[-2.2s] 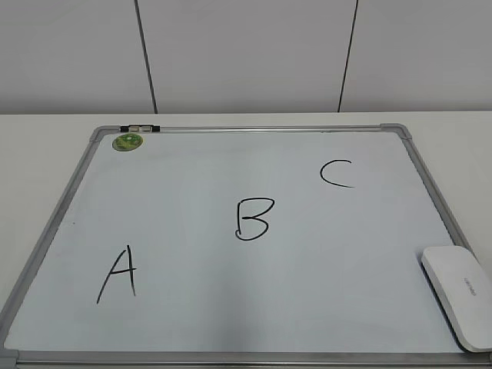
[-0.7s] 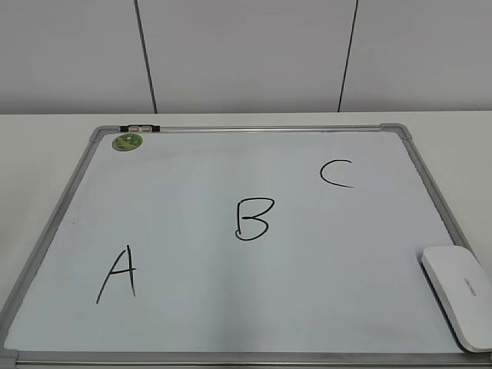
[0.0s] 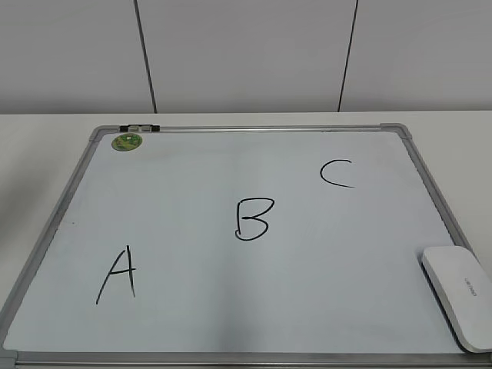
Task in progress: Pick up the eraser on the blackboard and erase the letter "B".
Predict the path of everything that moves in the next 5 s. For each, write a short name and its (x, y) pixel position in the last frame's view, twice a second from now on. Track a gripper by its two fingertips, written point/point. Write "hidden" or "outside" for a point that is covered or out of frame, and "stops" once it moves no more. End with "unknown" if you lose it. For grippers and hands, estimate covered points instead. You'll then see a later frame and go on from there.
robot's left gripper: outside/(14, 151) (23, 202)/(60, 200) (48, 202)/(76, 201) (62, 202)/(81, 201) (67, 202)/(84, 200) (69, 205)/(83, 204) (75, 205)/(78, 204) stops

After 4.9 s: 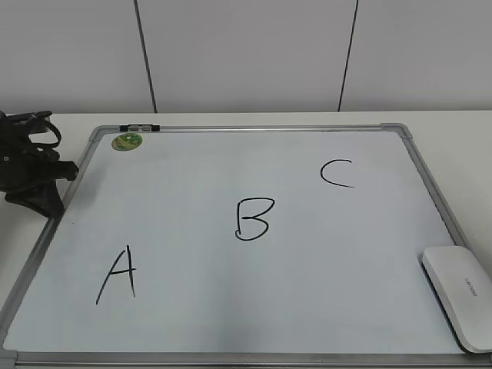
white eraser: (464, 298) (464, 298) (464, 298) (464, 298) (464, 298) (465, 298) (465, 299) (468, 295) (464, 283) (401, 256) (322, 208)
robot's right gripper: outside (487, 278)/outside (459, 295)/outside (449, 295)/outside (444, 298)/(490, 293) (440, 301)/(484, 297) (442, 300)/(483, 297) (447, 296)/(488, 292) (441, 284)/(482, 281) (379, 266)/(415, 255) (301, 213)/(335, 200)

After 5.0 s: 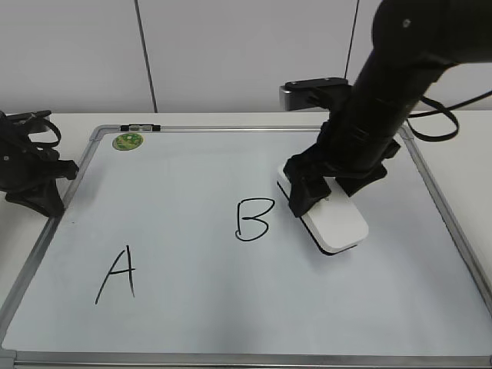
white eraser: (322, 208) (293, 200) (286, 203) (276, 207) (240, 223) (233, 228) (249, 221) (264, 215) (254, 222) (245, 230) (242, 216)
robot's right gripper: (301, 213)/(335, 200) (270, 202)/(301, 191) (267, 207)/(297, 197) (258, 210)/(288, 197) (211, 234)/(242, 217) (203, 239)/(234, 221) (212, 235)/(244, 218) (247, 219)/(279, 206) (278, 208)/(310, 197) (242, 225)/(273, 212) (210, 241)/(242, 225)

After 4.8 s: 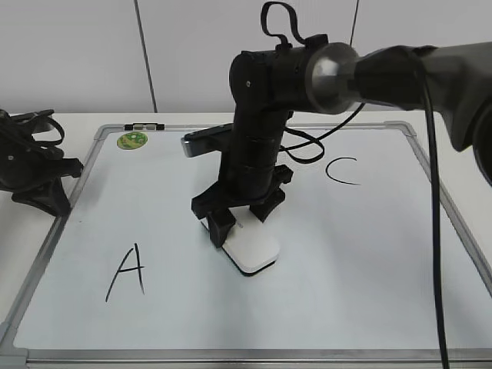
white eraser: (240, 234) (246, 197) (316, 146) (395, 143) (415, 163) (435, 184) (439, 196) (434, 200) (428, 206) stops
robot's left gripper: (83, 204)/(84, 203) (82, 204)/(83, 204) (82, 204)/(83, 204) (80, 204)/(81, 204) (79, 205)/(80, 204) (77, 205)/(77, 205) (76, 205)/(77, 205) (76, 205)/(77, 205) (76, 205)/(77, 205) (75, 205)/(77, 205) (63, 206)/(80, 205)
robot's right gripper: (218, 240)/(250, 224) (223, 206)/(254, 188) (292, 134)/(326, 120) (378, 158)/(417, 147) (405, 194)/(446, 188) (412, 184)/(453, 181) (411, 196)/(449, 193) (409, 197)/(445, 195) (403, 205)/(439, 204) (402, 204)/(439, 203) (409, 187)/(448, 186)

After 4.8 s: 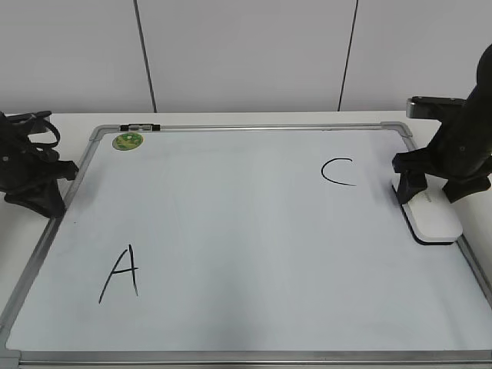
robot's left gripper: (74, 205)/(77, 205) (57, 197)/(83, 195) (34, 131)/(63, 129) outside/(17, 50) outside outside outside outside outside outside outside
robot's right gripper: (403, 200)/(441, 199) (417, 171)/(457, 169) (450, 116)/outside outside outside outside outside outside outside outside outside

